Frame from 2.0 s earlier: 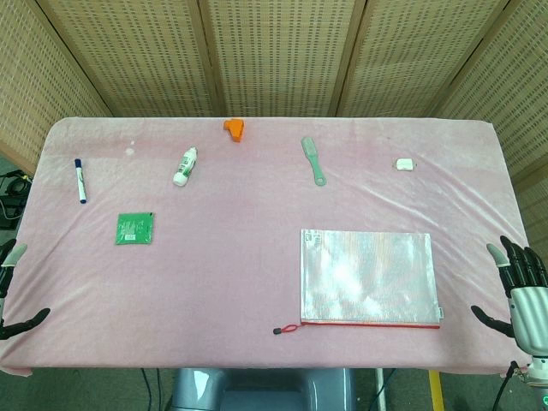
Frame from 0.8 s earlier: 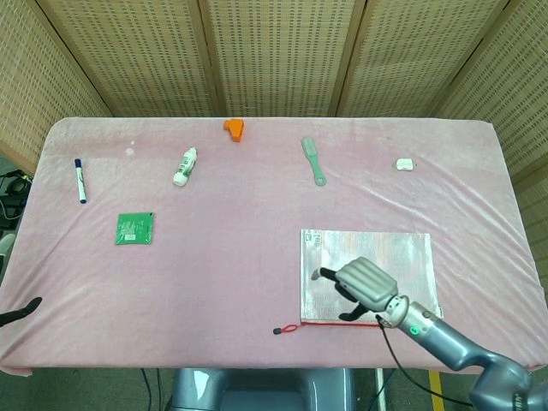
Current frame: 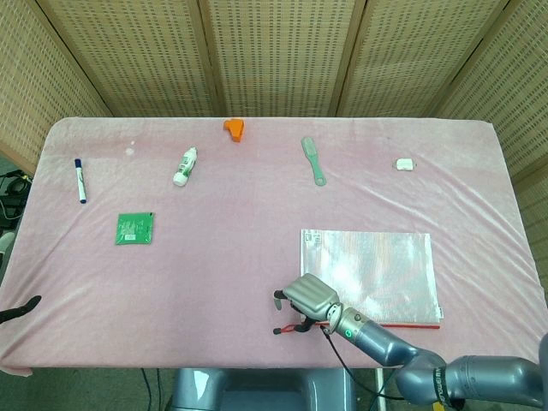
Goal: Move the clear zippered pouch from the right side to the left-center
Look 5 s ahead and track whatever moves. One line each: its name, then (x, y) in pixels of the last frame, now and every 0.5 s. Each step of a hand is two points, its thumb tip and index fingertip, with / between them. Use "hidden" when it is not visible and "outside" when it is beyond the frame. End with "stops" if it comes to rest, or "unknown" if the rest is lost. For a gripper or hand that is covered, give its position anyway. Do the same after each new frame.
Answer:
clear mesh pouch with red zipper: (369, 278) (369, 278) (369, 278) (369, 278) (369, 278) (367, 278) (360, 278) (343, 279) (319, 281) (298, 286) (300, 288)
left robot hand: (39, 297)/(13, 234) (39, 295)/(10, 232) (39, 295)/(11, 232) (41, 296)/(15, 233) (43, 297)/(17, 234) (43, 297)/(18, 234) (44, 298)/(19, 235) (43, 299)/(18, 235) (42, 297)/(17, 234) (57, 291)/(37, 228) (136, 275)/(140, 218)
right robot hand: (295, 328)/(279, 309) (275, 331)/(270, 321) (284, 335)/(277, 325) (289, 332)/(285, 325) (288, 332)/(285, 327) (285, 329)/(282, 325) (280, 322)/(277, 320) (270, 310)/(268, 307) (256, 298)/(253, 295) (245, 294)/(241, 290) (259, 284)/(256, 281)

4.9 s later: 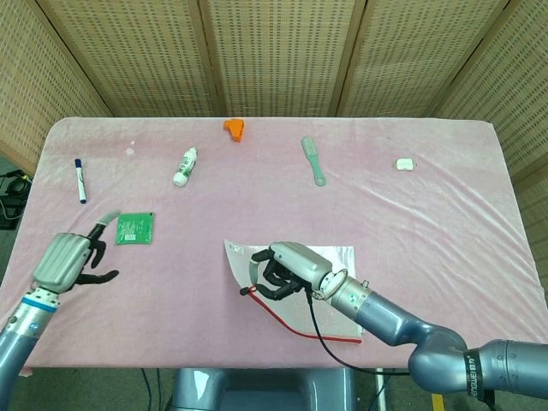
clear mesh pouch with red zipper: (300, 288) (301, 287) (303, 286) (304, 285) (306, 272) (299, 262) (289, 246) (279, 229) (265, 216) (250, 209) (246, 210)
left robot hand: (117, 272)/(119, 212) (209, 287)/(226, 243) (238, 294)/(252, 259) (252, 284)/(257, 274) (251, 270)/(252, 266) (249, 261)/(250, 258) (246, 255)/(249, 253) (242, 246)/(247, 247) (232, 234)/(235, 232) (212, 216)/(214, 213) (204, 213)/(207, 210)
right robot hand: (257, 287)/(254, 283) (265, 274)/(262, 271) (270, 272)/(267, 268) (273, 270)/(270, 267) (278, 272)/(275, 269) (281, 276)/(278, 272) (284, 277)/(282, 274) (288, 277)/(286, 274) (301, 276)/(299, 272) (328, 276)/(326, 272) (339, 276)/(337, 273)

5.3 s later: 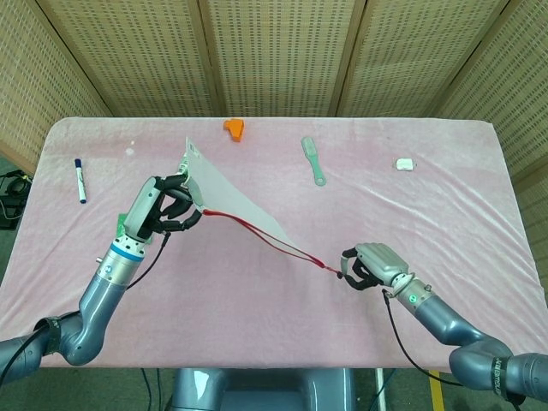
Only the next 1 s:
clear mesh pouch with red zipper: (243, 211) (218, 253) (218, 252)
left robot hand: (200, 212)/(202, 208) (191, 235)/(183, 158) (108, 249)/(97, 182)
right robot hand: (346, 277)/(344, 273) (364, 285)/(345, 228) (413, 272)/(402, 213)

